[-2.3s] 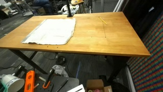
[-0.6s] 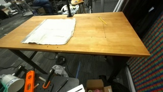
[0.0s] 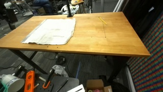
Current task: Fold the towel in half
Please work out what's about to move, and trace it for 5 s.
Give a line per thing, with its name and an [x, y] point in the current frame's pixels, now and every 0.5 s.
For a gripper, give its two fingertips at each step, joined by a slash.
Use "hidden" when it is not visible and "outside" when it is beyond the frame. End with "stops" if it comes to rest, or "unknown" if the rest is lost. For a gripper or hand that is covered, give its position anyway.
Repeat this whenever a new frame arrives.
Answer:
gripper: [14, 29]/outside [36, 25]/[24, 19] [49, 29]/[39, 22] [49, 30]/[39, 23] [54, 32]/[43, 26] [63, 35]/[53, 30] [68, 36]/[60, 30] [71, 38]/[63, 31] [70, 41]/[62, 35] [62, 41]/[54, 33] [62, 38]/[54, 30]

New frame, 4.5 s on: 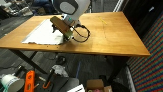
white towel: [52, 32] [52, 32] [51, 31] [51, 31] [51, 32] [50, 31] [48, 31] [46, 31] [45, 31] [44, 31] [43, 31]
gripper: [62, 41]/[54, 34] [62, 38]/[54, 30] [67, 40]/[59, 34] [68, 43]/[61, 40] [63, 42]/[62, 42] [62, 41]/[61, 40] [58, 34]/[57, 34] [49, 34]/[48, 33] [40, 33]/[39, 33] [34, 35]/[33, 35] [29, 34]/[28, 34]

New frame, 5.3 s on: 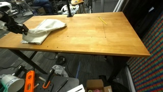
white towel: [42, 31] [41, 31] [41, 31] [42, 30] [43, 31] [41, 31] [39, 32] stops
gripper: [27, 35]/[26, 35] [22, 35]/[21, 36] [21, 31]/[20, 31] [27, 32]/[26, 32] [29, 39]/[28, 40] [25, 43]/[20, 44] [25, 37]/[15, 35] [37, 23]/[27, 19] [45, 13]/[33, 8] [49, 18]/[38, 14] [55, 21]/[46, 17]

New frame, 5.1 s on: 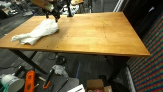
gripper: [57, 22]/[48, 19] [60, 27]/[52, 23] [61, 28]/[54, 24] [62, 31]/[54, 27] [57, 36]/[48, 29] [46, 41]/[36, 33] [42, 42]/[31, 36] [38, 45]/[27, 40] [33, 47]/[22, 40] [30, 45]/[20, 38] [32, 42]/[23, 34]

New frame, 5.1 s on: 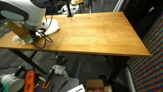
gripper: [33, 42]/[23, 34] [35, 42]/[26, 35] [34, 43]/[28, 38] [33, 43]/[32, 42] [38, 44]/[37, 43] [42, 43]/[36, 40] [54, 29]/[44, 26] [57, 22]/[48, 20] [60, 25]/[52, 22] [63, 28]/[56, 26] [60, 29]/[55, 27]

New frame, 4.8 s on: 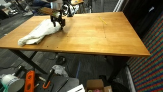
gripper: [62, 30]/[55, 27] [58, 28]/[55, 27] [57, 27]/[56, 26] [59, 28]/[55, 25] [62, 29]/[55, 24] [60, 30]/[53, 25] [59, 28]/[53, 22] [60, 28]/[57, 25] [60, 26]/[59, 26] [63, 24]/[63, 24] [56, 23]/[56, 23]

